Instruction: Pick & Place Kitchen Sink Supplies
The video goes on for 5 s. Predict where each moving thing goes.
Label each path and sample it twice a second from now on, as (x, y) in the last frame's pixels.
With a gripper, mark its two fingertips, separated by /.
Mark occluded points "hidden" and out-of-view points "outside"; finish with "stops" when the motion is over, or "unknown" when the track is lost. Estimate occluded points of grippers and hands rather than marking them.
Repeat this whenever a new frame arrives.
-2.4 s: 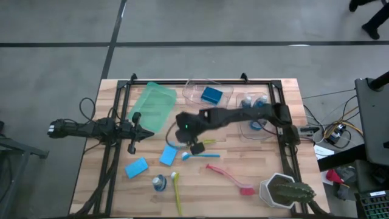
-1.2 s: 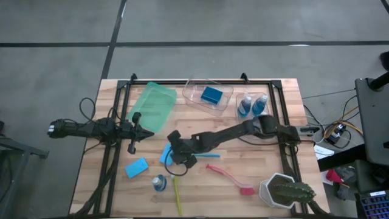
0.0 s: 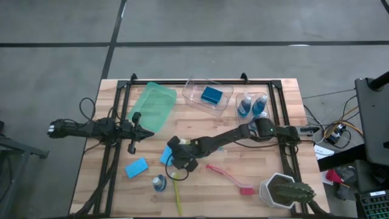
blue sponge: (168, 155) (168, 152) (174, 146) (185, 130) (197, 112) (208, 95) stops
robot's right gripper: (174, 157)/(172, 155) (173, 154)/(173, 154) (176, 150)/(176, 150) (184, 133)/(184, 133) (193, 110)/(193, 110) (203, 88)/(203, 88) (209, 88)/(209, 88) (210, 93)/(210, 93) (211, 95)/(211, 95) stops

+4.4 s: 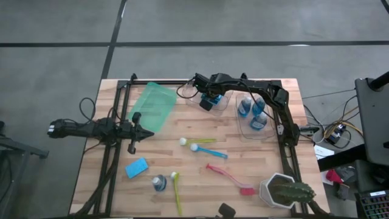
robot's right gripper: (211, 95)/(211, 95) (210, 96)/(212, 94) (210, 95)/(212, 92) (199, 98)/(200, 95) (199, 117)/(199, 113) (202, 131)/(202, 129) (204, 142)/(204, 139) (209, 153)/(209, 148) (211, 159)/(211, 154) (214, 153)/(214, 150) (221, 144)/(221, 144)

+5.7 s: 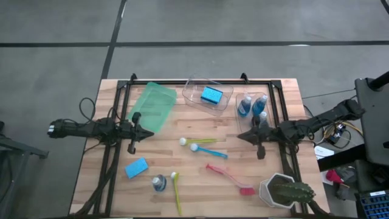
robot's left gripper: (153, 134)/(153, 134) (153, 134)/(153, 134) (153, 134)/(153, 134) (153, 134)/(153, 134) (153, 134)/(153, 134) (153, 134)/(153, 134) (153, 134)/(153, 134) (153, 134)/(153, 134) (151, 132)/(151, 132) (149, 120)/(149, 120) (150, 121)/(150, 123)
robot's right gripper: (237, 136)/(237, 136) (242, 136)/(242, 136) (244, 136)/(244, 136) (243, 137)/(243, 137) (249, 140)/(249, 140) stops

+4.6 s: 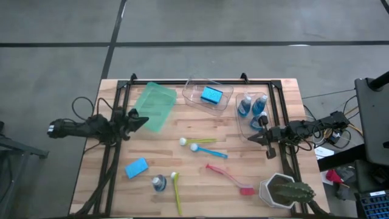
blue sponge: (136, 167) (136, 167) (136, 167) (136, 167) (136, 167) (137, 167) (137, 167) hidden hidden (158, 122) (173, 114)
robot's left gripper: (148, 119)/(148, 119) (151, 120)/(150, 124) (142, 134)/(143, 140) (138, 153)/(139, 159) (135, 170)/(137, 176) (139, 174)/(140, 179) (140, 173)/(141, 177) (138, 170)/(138, 170) (140, 154)/(140, 154) (149, 135)/(149, 135) (171, 118)/(171, 118)

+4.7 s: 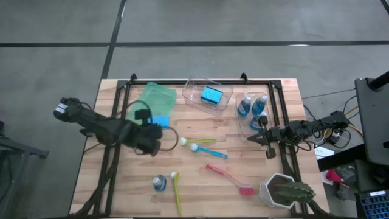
blue sponge: (158, 122) (182, 108) (193, 98) (204, 91) (210, 88) (210, 90) (210, 94) (208, 99) stops
robot's left gripper: (158, 128)/(158, 128) (178, 111)/(178, 111) (189, 98)/(189, 98) (200, 93)/(200, 93) (208, 90)/(208, 90) (206, 91)/(206, 91) (207, 91)/(207, 91) (208, 89)/(207, 92) (204, 85)/(204, 88) (209, 107)/(208, 111) (202, 124)/(201, 128)

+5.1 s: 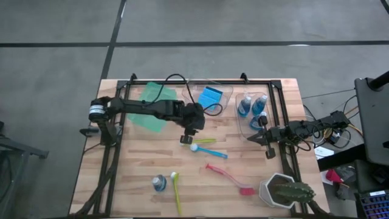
yellow-green dish brush: (197, 141) (197, 141) (197, 141) (197, 141) (196, 140) (197, 138) (192, 128) (172, 106) (153, 98) (151, 104) (154, 109)
robot's left gripper: (200, 125)/(199, 130) (203, 128)/(202, 135) (202, 132)/(202, 139) (201, 135)/(200, 142) (199, 137)/(198, 143) (199, 138)/(199, 140) (196, 130)/(196, 131) (168, 102)/(168, 104) (149, 94)/(150, 96) (152, 105)/(153, 107) (156, 109)/(157, 111)

